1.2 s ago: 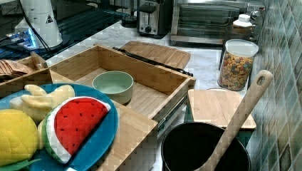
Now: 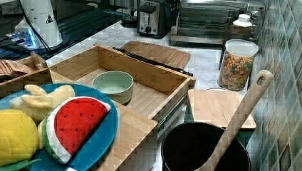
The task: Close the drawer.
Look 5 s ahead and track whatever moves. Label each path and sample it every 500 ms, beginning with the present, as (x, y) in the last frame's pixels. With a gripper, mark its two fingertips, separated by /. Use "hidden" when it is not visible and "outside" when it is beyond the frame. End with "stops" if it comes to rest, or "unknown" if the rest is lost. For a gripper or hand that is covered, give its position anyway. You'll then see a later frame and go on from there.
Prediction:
wooden drawer with black handle: (125, 83) (125, 83) (125, 83) (125, 83) (125, 83) (116, 89) (106, 95) (92, 105) (74, 118) stops
light green bowl: (113, 87) (113, 87) (113, 87) (113, 87) (113, 87) (103, 93) (93, 100) hidden hidden hidden hidden
robot gripper: outside outside (163, 55)/(167, 56) (159, 59)/(163, 60) (155, 64)/(159, 65) (146, 69)/(150, 70) (138, 74)/(142, 76) (124, 84)/(129, 86) (107, 98)/(112, 99) stops

